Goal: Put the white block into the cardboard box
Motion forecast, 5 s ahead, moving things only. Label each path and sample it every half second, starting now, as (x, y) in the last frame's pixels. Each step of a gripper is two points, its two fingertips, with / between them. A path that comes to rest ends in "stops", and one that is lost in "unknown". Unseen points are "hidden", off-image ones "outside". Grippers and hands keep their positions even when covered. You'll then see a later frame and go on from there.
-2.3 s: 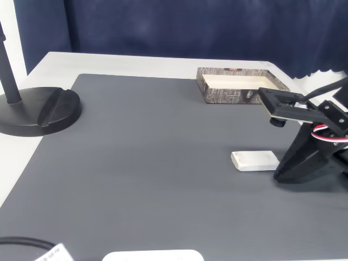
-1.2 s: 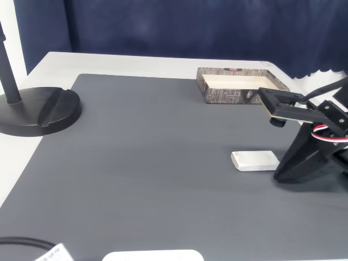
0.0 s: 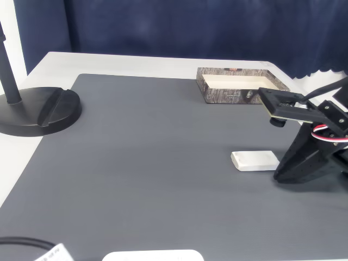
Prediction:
black robot gripper: (275, 176)/(279, 181) (275, 165)/(279, 170) (276, 154)/(279, 159) (274, 146)/(278, 151) (269, 143)/(273, 147) (265, 141)/(269, 145) (261, 140)/(269, 148) (258, 138)/(271, 158) (255, 143)/(270, 163) (253, 147)/(268, 168) (251, 150)/(266, 171)

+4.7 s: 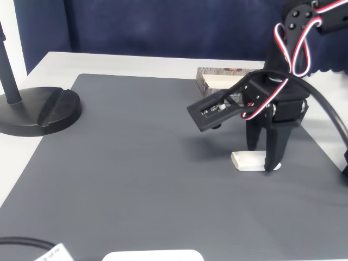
white block: (256, 161) (256, 161) (256, 161) (254, 143) (253, 119) (251, 97) (247, 78) (244, 75) (242, 77) (239, 81) (235, 84)
black robot gripper: (252, 149)/(268, 170) (250, 151)/(265, 171) (249, 153)/(262, 172) (248, 137)/(258, 152) (248, 117)/(254, 127) (247, 96)/(250, 103) (245, 77)/(246, 82) (242, 74)/(244, 80) (240, 76)/(242, 81) (236, 77)/(240, 84) (232, 79)/(237, 88)

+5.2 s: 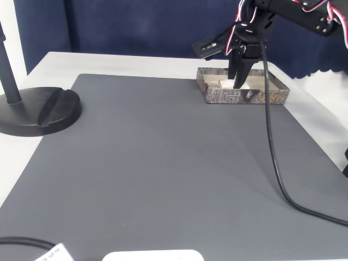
black robot gripper: (231, 79)/(237, 89) (229, 77)/(236, 88) (227, 74)/(236, 87) (236, 70)/(243, 80) (252, 65)/(254, 68) (270, 108)/(273, 111) (283, 145)/(288, 149) (279, 163)/(284, 167) (277, 175)/(282, 179) (277, 177)/(282, 182) (277, 180)/(282, 184)

